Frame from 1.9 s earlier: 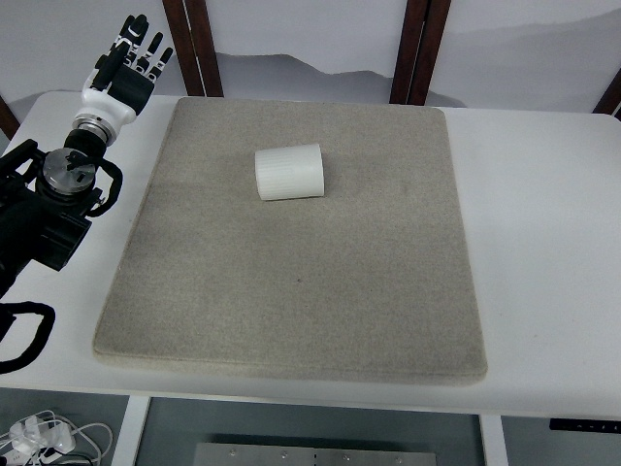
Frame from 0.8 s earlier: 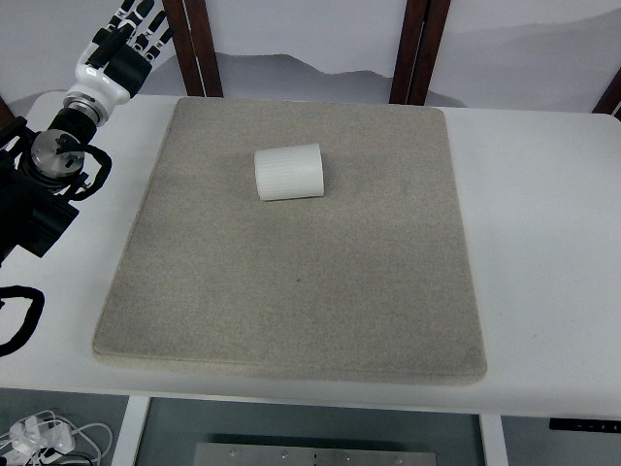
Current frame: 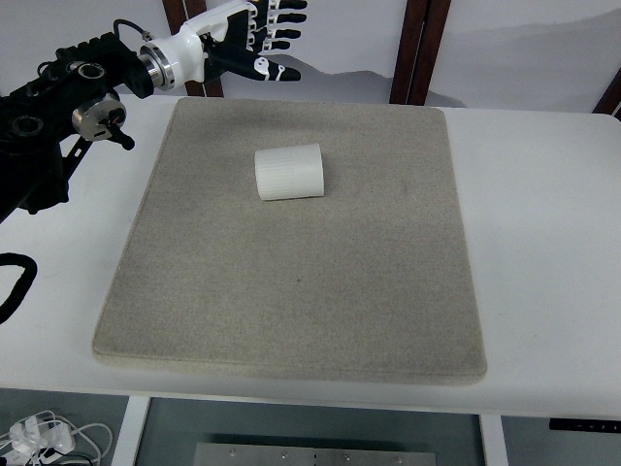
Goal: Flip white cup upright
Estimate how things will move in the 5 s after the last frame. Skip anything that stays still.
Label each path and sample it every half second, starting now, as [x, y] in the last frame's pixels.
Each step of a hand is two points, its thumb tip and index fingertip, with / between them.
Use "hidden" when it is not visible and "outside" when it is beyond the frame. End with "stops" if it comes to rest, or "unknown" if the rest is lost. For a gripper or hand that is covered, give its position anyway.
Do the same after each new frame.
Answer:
white mug: [289, 173] [289, 173] [289, 173] [289, 173] [289, 173] [288, 175] [287, 177] [297, 159] [305, 110] [275, 89] [259, 86]
black and white robot hand: [298, 76]/[300, 0] [293, 130]/[317, 61] [287, 168]/[324, 105] [282, 182]/[318, 122] [285, 191]/[318, 135] [296, 199]/[327, 147] [299, 201]/[329, 156] [310, 184]/[338, 135] [317, 118]/[333, 68] [280, 89]/[284, 38] [260, 88]/[258, 31]

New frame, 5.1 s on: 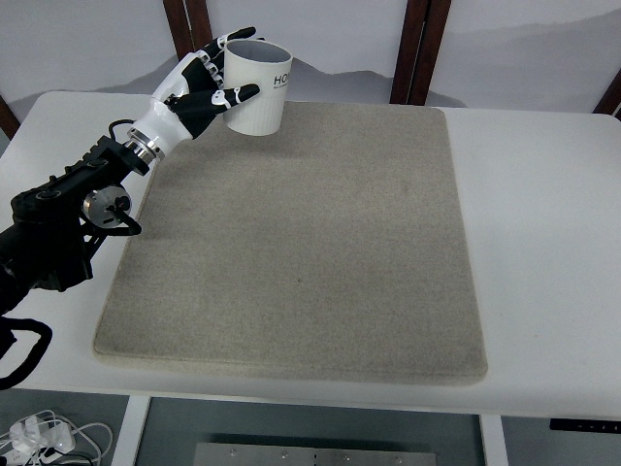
white mug: [257, 86] [262, 126] [263, 151] [278, 157] [278, 162] [275, 167] stops
black and white robot hand: [258, 88]/[254, 30] [265, 131]/[266, 75] [268, 156]/[270, 102] [281, 162]/[284, 106] [278, 160]/[279, 98] [266, 132]/[264, 67] [234, 57]/[216, 10] [163, 15]/[142, 0] [138, 22]/[130, 0] [141, 42]/[148, 13] [146, 46]/[161, 17]

